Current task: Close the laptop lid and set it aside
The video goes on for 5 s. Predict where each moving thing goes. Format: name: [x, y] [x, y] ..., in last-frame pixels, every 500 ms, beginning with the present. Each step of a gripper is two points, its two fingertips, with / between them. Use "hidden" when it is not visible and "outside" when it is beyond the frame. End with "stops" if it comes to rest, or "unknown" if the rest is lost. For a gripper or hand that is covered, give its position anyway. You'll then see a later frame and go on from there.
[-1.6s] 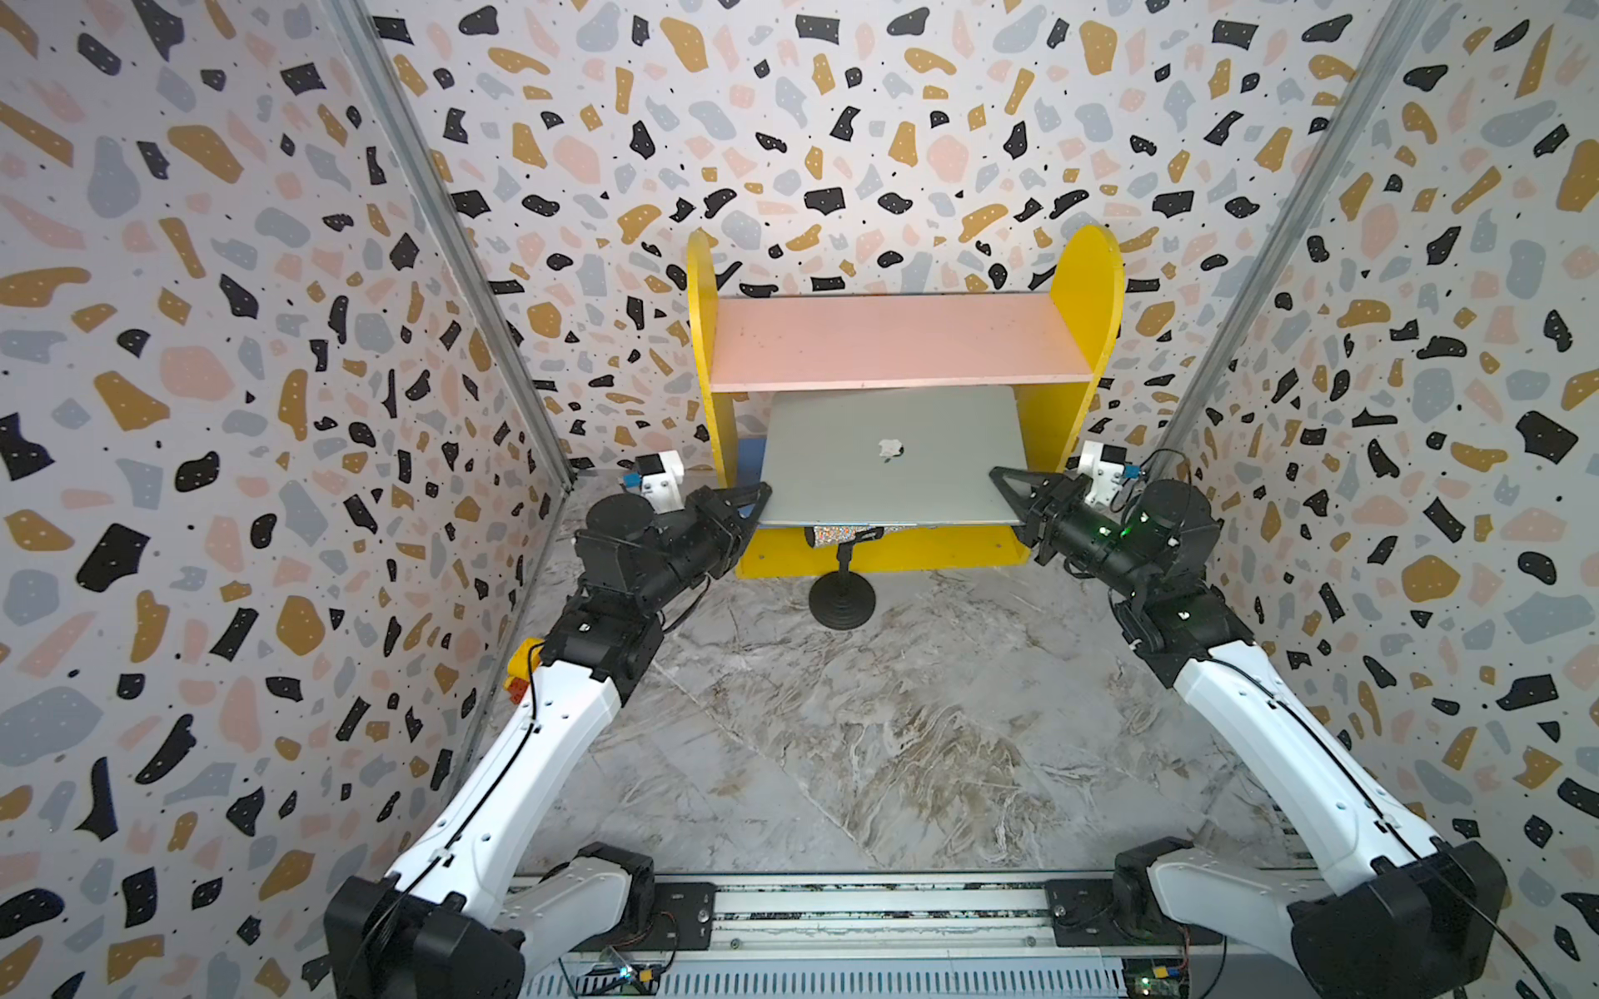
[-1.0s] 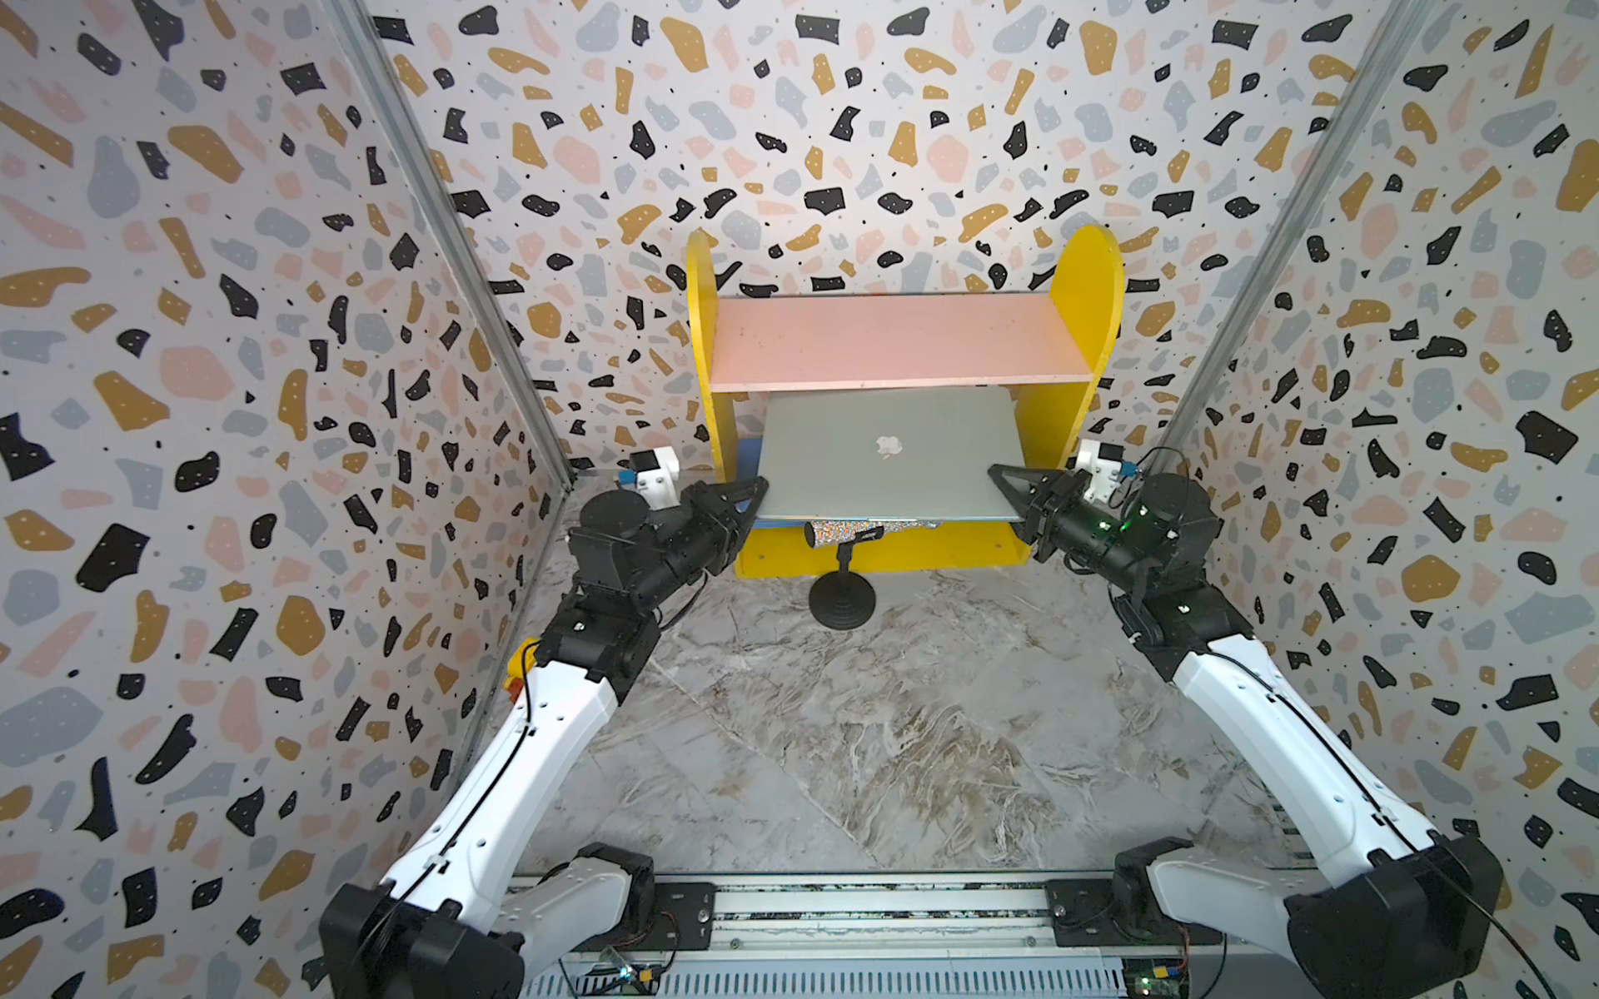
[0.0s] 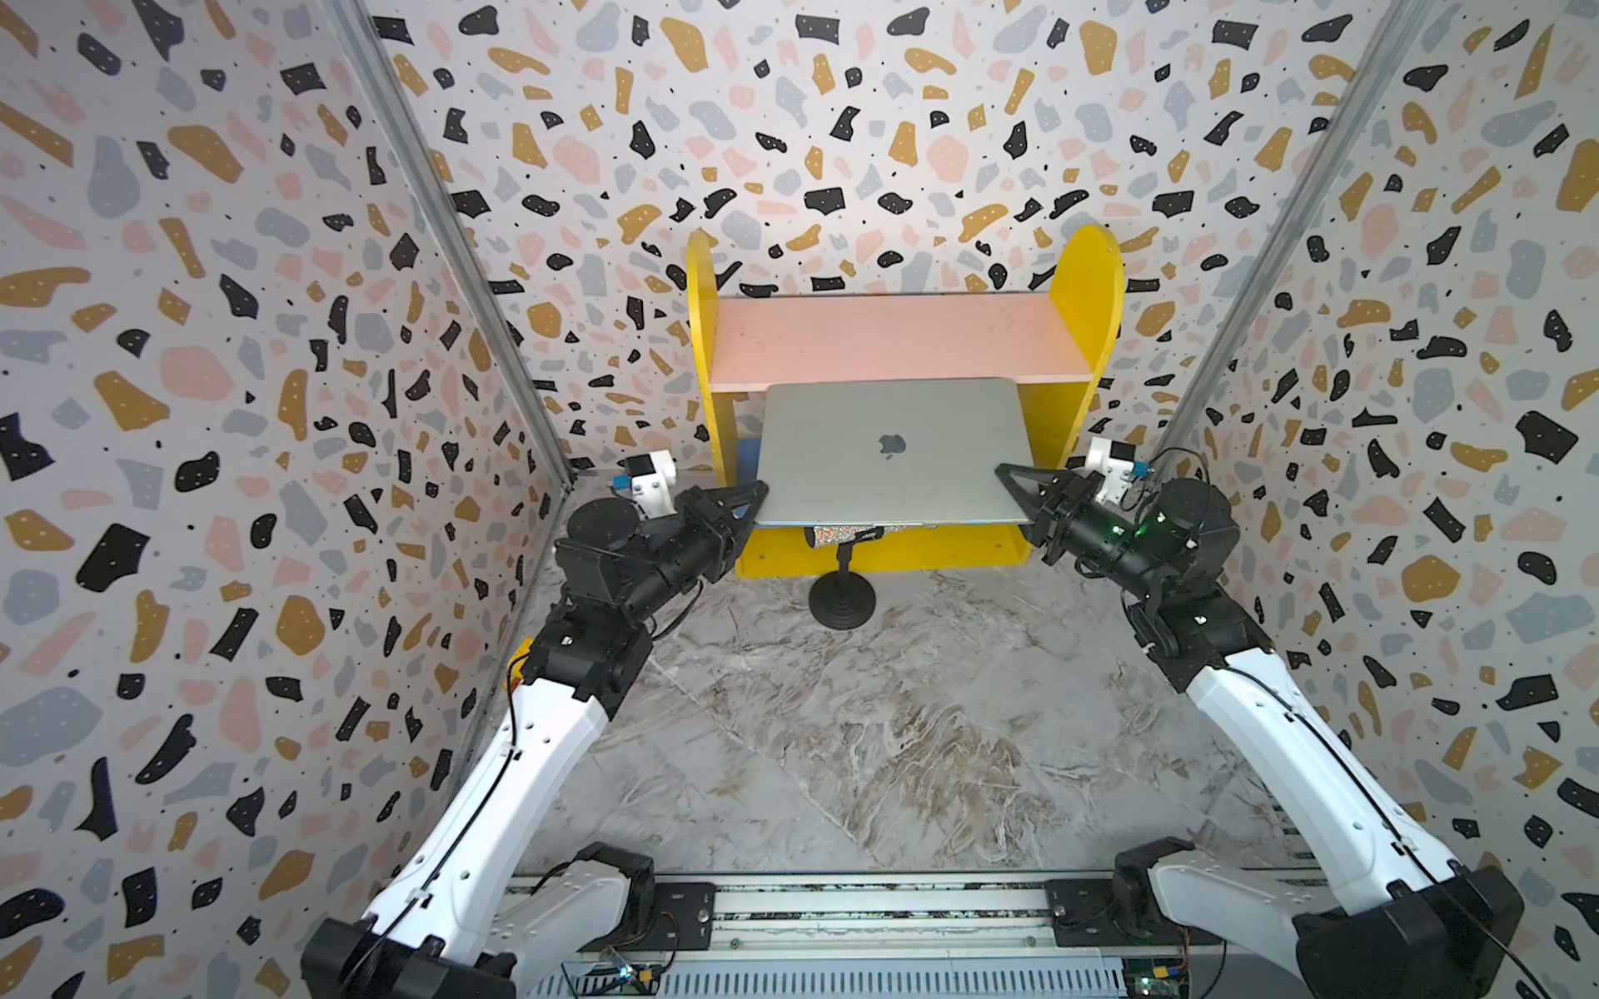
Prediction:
silver laptop: [892, 447] [894, 428] [895, 410] [896, 392] [894, 376] stops
robot's left gripper: [765, 493]/[767, 487] [763, 462]/[764, 457] [776, 448]/[778, 442] [779, 434]/[780, 429] [775, 413]/[776, 408] [786, 397]/[787, 391] [791, 397]/[793, 381] [786, 399]/[791, 362] [774, 402]/[782, 352] [754, 409]/[765, 361] [747, 434]/[758, 399]
robot's right gripper: [996, 469]/[994, 479] [1005, 440]/[1003, 449] [1001, 427]/[1000, 436] [994, 415]/[992, 425] [985, 392]/[984, 402] [976, 384]/[974, 404] [982, 372]/[978, 401] [981, 372]/[978, 401] [988, 377]/[985, 407] [1004, 391]/[1001, 417] [1015, 410]/[1013, 427]

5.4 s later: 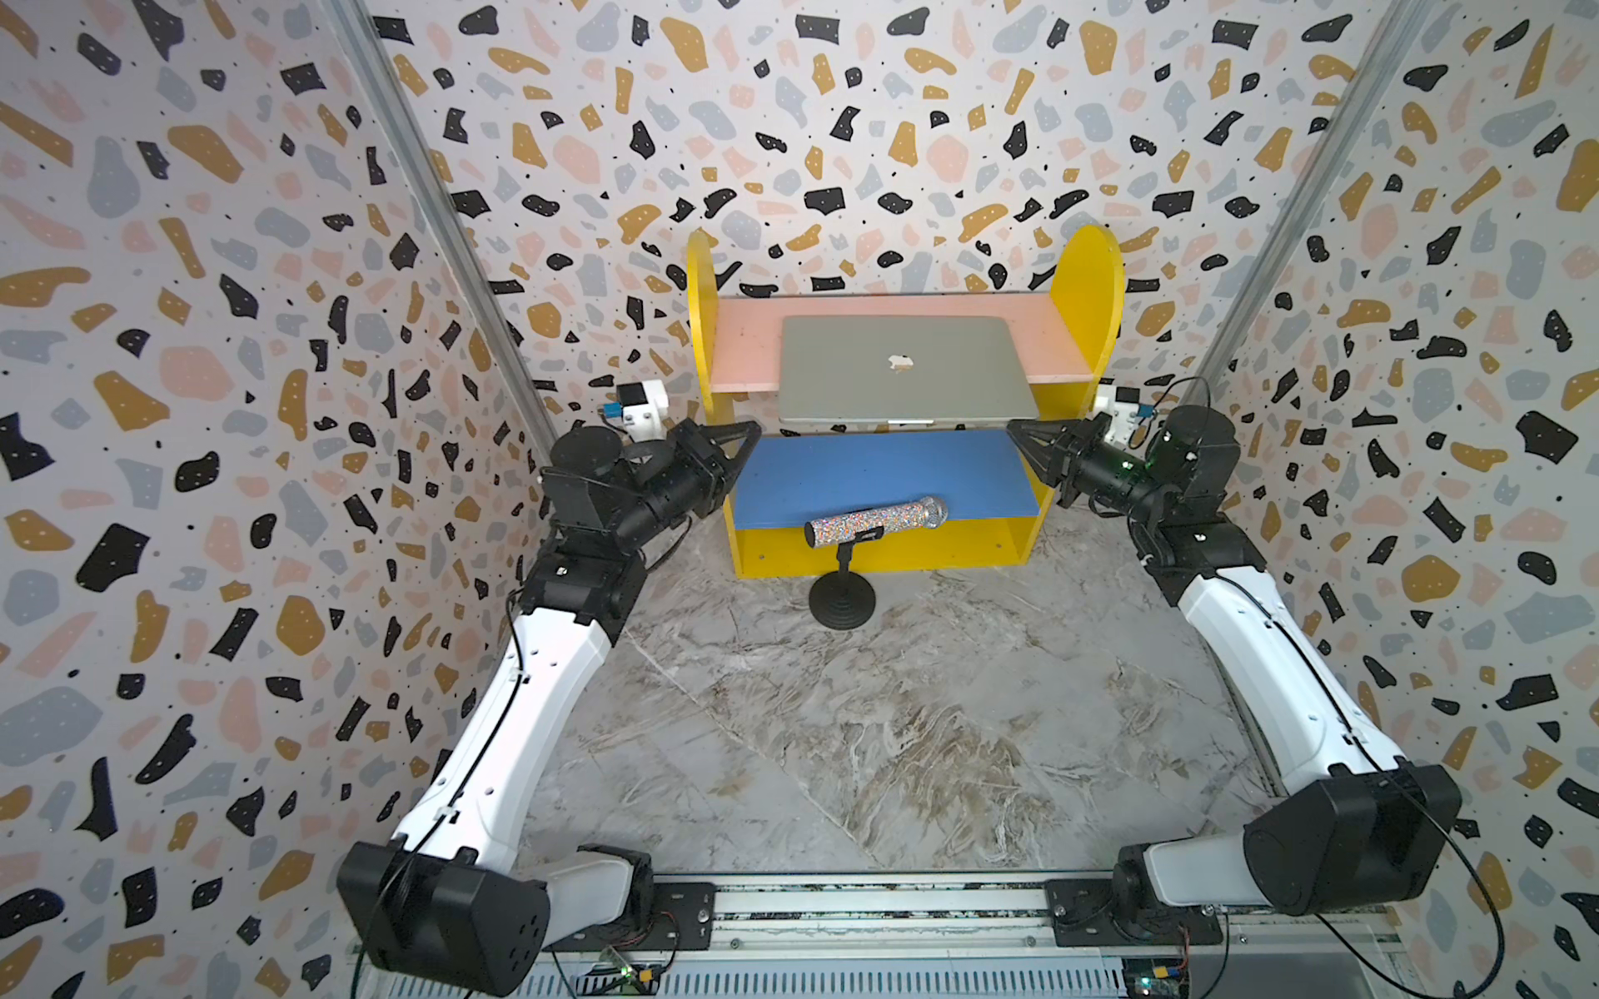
robot's left gripper: [755, 428]/[755, 426] [787, 437]/[787, 436] [815, 421]/[816, 420] [819, 413]/[820, 412] [819, 401]/[820, 399] [816, 407]/[816, 406] [822, 427]/[824, 426] [828, 421]/[829, 420] [829, 425]/[830, 424] [831, 416]/[833, 415] [828, 402]/[829, 401]
robot's right gripper: [1012, 424]/[1011, 426] [1011, 420]/[1011, 422] [1007, 416]/[1006, 418] [1002, 407]/[1001, 410] [999, 404]/[998, 407] [999, 404]/[998, 407] [999, 404]/[998, 407] [998, 404]/[998, 406] [997, 402]/[997, 405] [994, 397]/[993, 400] [990, 392]/[989, 394]

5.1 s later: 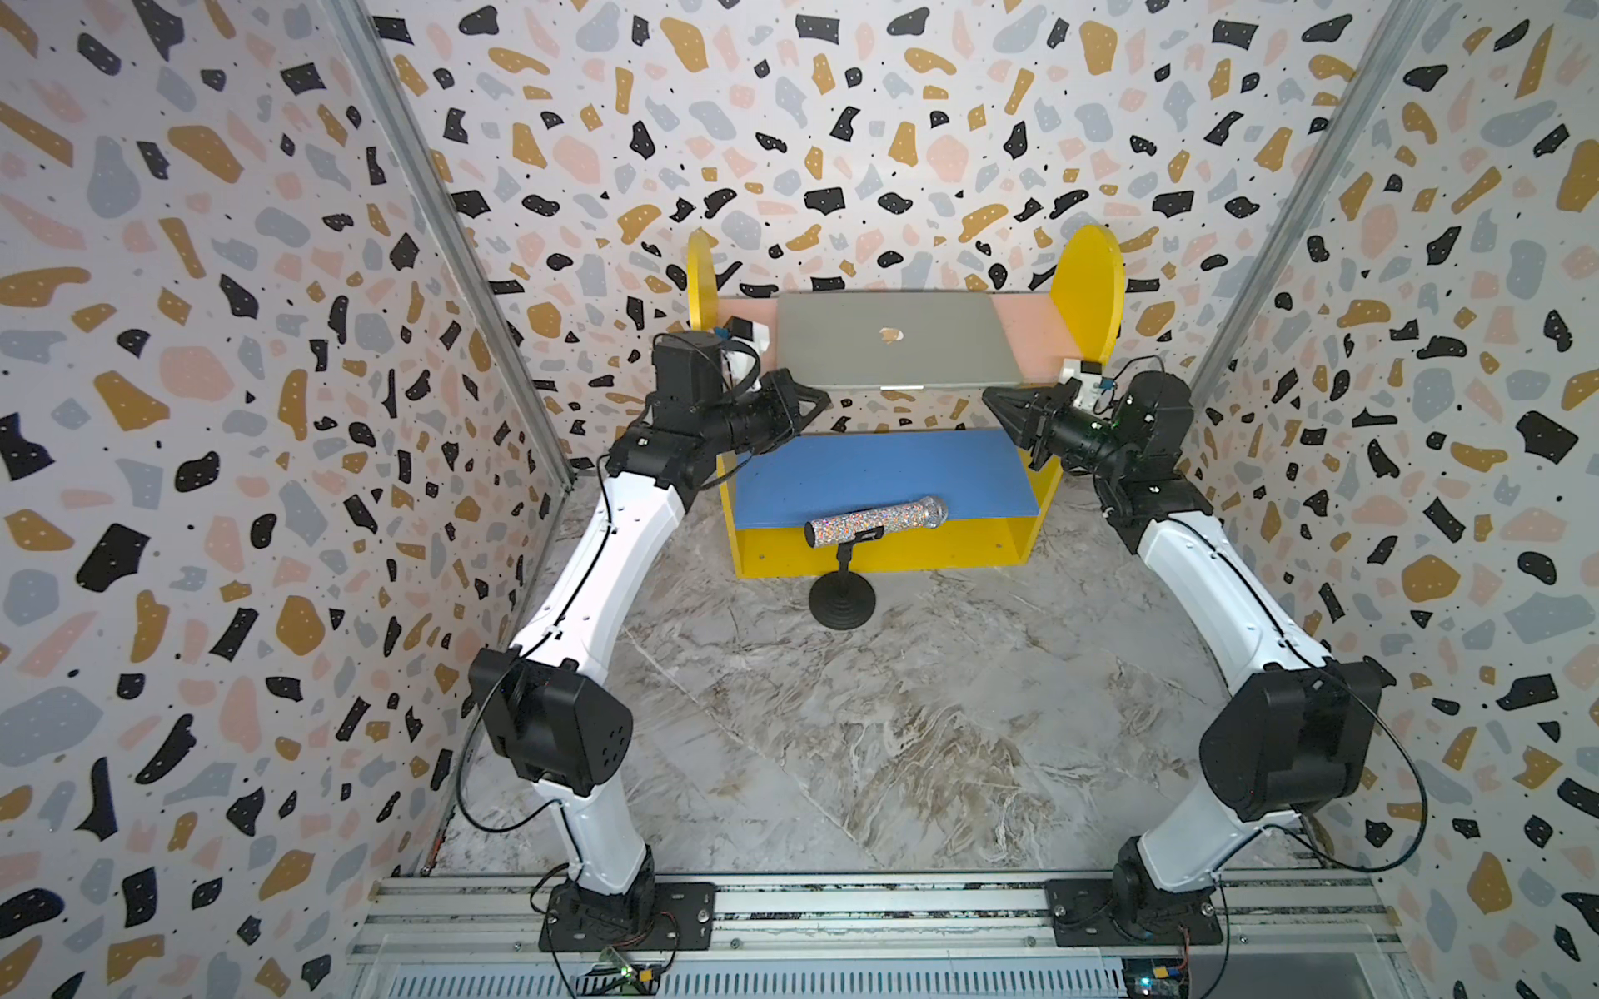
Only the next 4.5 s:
robot's left gripper: [828, 398]/[829, 397] [828, 394]/[829, 393] [825, 388]/[826, 387] [823, 384]/[824, 383] [822, 383]/[823, 382] [793, 416]/[794, 415] [752, 507]/[754, 507] [645, 614]/[707, 599] [599, 640]/[668, 617] [617, 635]/[685, 624]
robot's right gripper: [989, 390]/[988, 392] [986, 379]/[985, 381] [982, 369]/[982, 371] [983, 368]/[982, 371] [986, 381]/[986, 383] [1016, 440]/[1016, 441] [1053, 555]/[1055, 555] [1069, 613]/[1128, 616] [1085, 637]/[1157, 651] [1072, 641]/[1139, 650]

